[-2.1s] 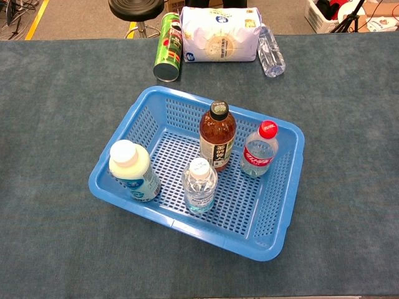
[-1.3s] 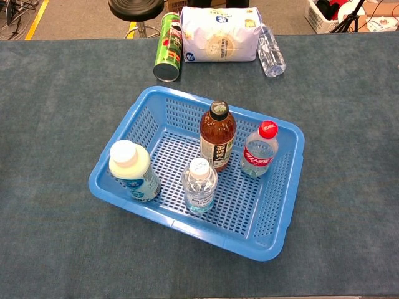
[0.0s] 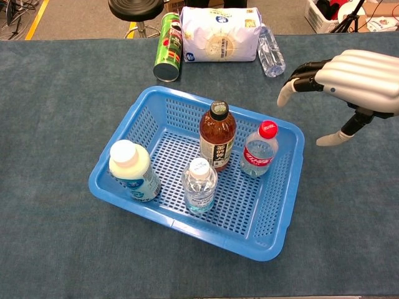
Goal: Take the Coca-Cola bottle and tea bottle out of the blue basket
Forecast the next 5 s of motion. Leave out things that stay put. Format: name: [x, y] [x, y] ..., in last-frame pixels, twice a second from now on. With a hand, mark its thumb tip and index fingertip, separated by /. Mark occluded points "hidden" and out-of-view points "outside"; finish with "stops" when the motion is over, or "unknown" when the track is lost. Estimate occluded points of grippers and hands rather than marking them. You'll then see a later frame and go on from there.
Coca-Cola bottle with red cap: [259, 151] [259, 151] [259, 151] [259, 151] [259, 149] [259, 143] [262, 119] [305, 98] [349, 114] [360, 143] [363, 143]
right five-fingered robot hand: [318, 143]/[280, 104] [294, 142]/[256, 108] [283, 148]/[246, 116] [275, 148]/[243, 121] [269, 138]/[251, 124] [271, 130]/[255, 118] [281, 107]/[264, 91] [329, 87]/[314, 69] [380, 105]/[365, 83] [390, 135]/[378, 113] [379, 146]/[351, 90]

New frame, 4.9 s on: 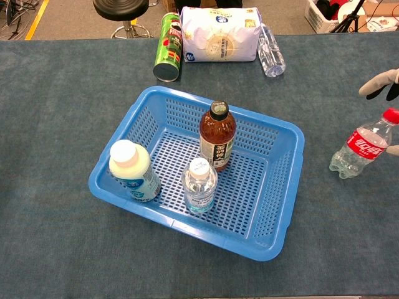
Coca-Cola bottle with red cap: [364, 145] [360, 136] stops
right five-fingered robot hand: [387, 149]/[360, 93] [347, 133]/[315, 78] [269, 136]/[223, 90] [254, 140]/[208, 98] [245, 142]/[199, 102] [239, 142]/[190, 103] [237, 144]/[189, 106] [231, 144]/[187, 109] [231, 147]/[189, 115] [232, 148]/[198, 120] [233, 147]/[203, 120]

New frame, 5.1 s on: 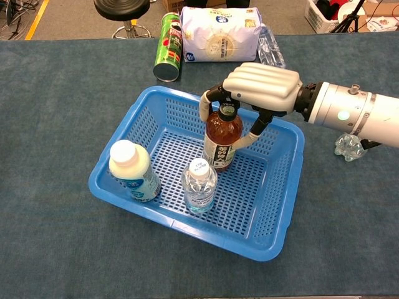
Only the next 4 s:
brown tea bottle with black cap: [222, 137] [223, 126] [228, 107] [256, 83] [297, 69] [318, 78] [327, 99] [325, 110] [326, 117]
right five-fingered robot hand: [233, 146]/[204, 120] [234, 137]/[205, 107] [243, 121]/[211, 85] [270, 100]/[240, 58] [308, 85]/[284, 42] [329, 93]/[307, 52] [337, 111]/[315, 75] [342, 112]/[316, 69] [350, 102]/[321, 44]

